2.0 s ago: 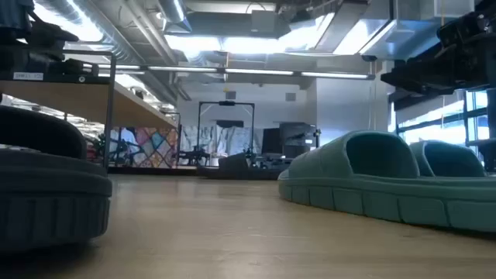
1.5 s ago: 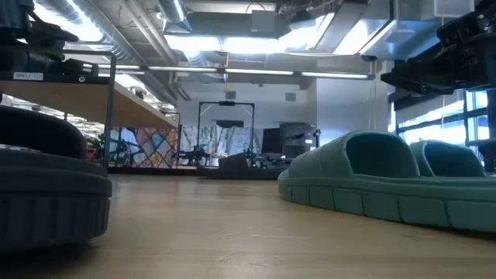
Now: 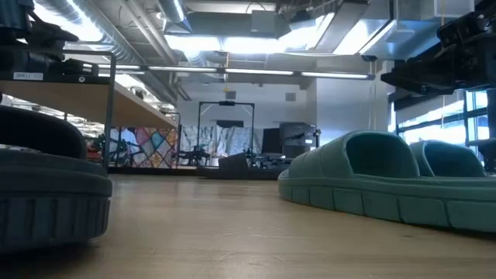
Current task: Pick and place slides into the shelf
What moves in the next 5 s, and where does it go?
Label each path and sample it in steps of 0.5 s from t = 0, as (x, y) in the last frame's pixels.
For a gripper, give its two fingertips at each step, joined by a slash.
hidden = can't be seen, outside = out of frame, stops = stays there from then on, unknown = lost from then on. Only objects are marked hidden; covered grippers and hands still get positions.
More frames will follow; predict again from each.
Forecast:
robot's left gripper: (63, 69)/(79, 73) (63, 69)/(79, 73) (63, 69)/(79, 73) (63, 69)/(79, 73) (63, 69)/(79, 73) (63, 69)/(79, 73) (64, 70)/(79, 73) (63, 68)/(79, 71) (63, 68)/(79, 71) (63, 68)/(79, 71) (79, 57)/(93, 59)

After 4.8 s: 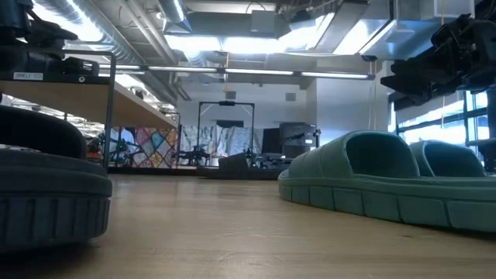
robot's left gripper: (65, 68)/(80, 71) (88, 23)/(100, 24) outside outside outside outside outside outside outside outside outside

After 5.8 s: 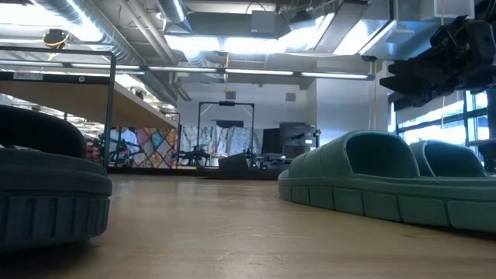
black slide sandal: hidden hidden hidden hidden hidden hidden hidden hidden hidden (212, 3) (195, 17)
black slide sandal: (48, 180) (48, 180) (48, 180) (48, 180) (48, 180) (50, 180) (61, 182) (74, 184) (89, 184) (104, 184) (107, 184)
robot's left gripper: outside outside outside outside outside outside outside outside outside outside (173, 9)/(173, 9)

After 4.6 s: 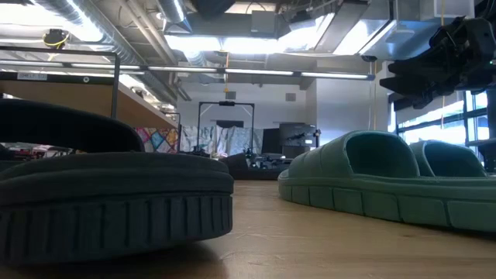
black slide sandal: (212, 3) (190, 20) (166, 36) (126, 48) (117, 53) (116, 54) (118, 61) (120, 73) (122, 75) stops
robot's left gripper: outside (170, 14)/(171, 14) (157, 43)/(157, 43) (119, 53)/(119, 53) (113, 58)/(113, 58) (120, 56)/(120, 56) (114, 61)/(114, 61) (113, 72)/(113, 72) (113, 77)/(113, 77) (113, 82)/(114, 84) (111, 84)/(113, 86)
robot's right gripper: (387, 70)/(379, 83) (387, 70)/(379, 83) (387, 70)/(379, 83) (387, 71)/(379, 83) (387, 73)/(379, 81) (387, 72)/(379, 81) (388, 72)/(379, 81) (386, 79)/(378, 87) (385, 84)/(377, 91) stops

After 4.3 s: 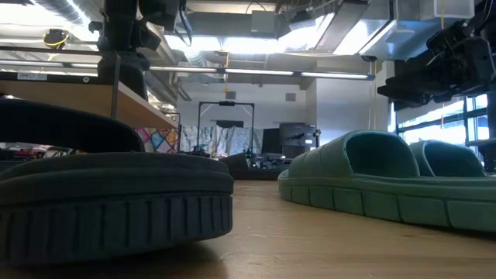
black slide sandal: (123, 77) (123, 77) (123, 78) (122, 78) (125, 79) (127, 80) (129, 80) (132, 85) (133, 85) (140, 83) (148, 81)
wooden shelf with black metal frame: (90, 116) (89, 116) (88, 115) (87, 115) (88, 115) (89, 116) (89, 116) (91, 117) (90, 117) (96, 117) (103, 117)
robot's left gripper: (114, 81)/(114, 81) (112, 83)/(114, 85) (111, 84)/(113, 86) (110, 86)/(111, 87) (110, 85)/(113, 88) (109, 84)/(113, 87) (109, 81)/(113, 84) (108, 92)/(112, 95) (108, 97)/(111, 100) (109, 97)/(113, 100) (122, 90)/(127, 93)

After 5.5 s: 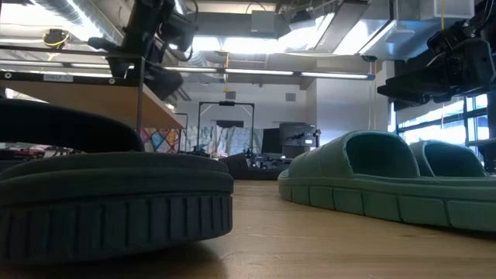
black slide sandal: (151, 81) (147, 81) (147, 82) (147, 82) (147, 84) (147, 91) stops
robot's left gripper: (117, 92)/(123, 95) (119, 92)/(123, 95) (119, 93)/(124, 95) (119, 93)/(124, 95) (119, 93)/(124, 95) (115, 90)/(128, 98) (127, 81)/(141, 87) (165, 30)/(177, 28) (140, 40)/(150, 34) (133, 53)/(134, 46) (133, 14)/(121, 1)
robot's right gripper: (385, 85)/(377, 91) (385, 85)/(377, 91) (385, 85)/(377, 91) (385, 85)/(377, 91) (385, 85)/(377, 91) (385, 85)/(377, 91) (385, 85)/(377, 91) (385, 84)/(377, 92) (384, 76)/(376, 85) (384, 65)/(376, 76) (378, 44)/(369, 57)

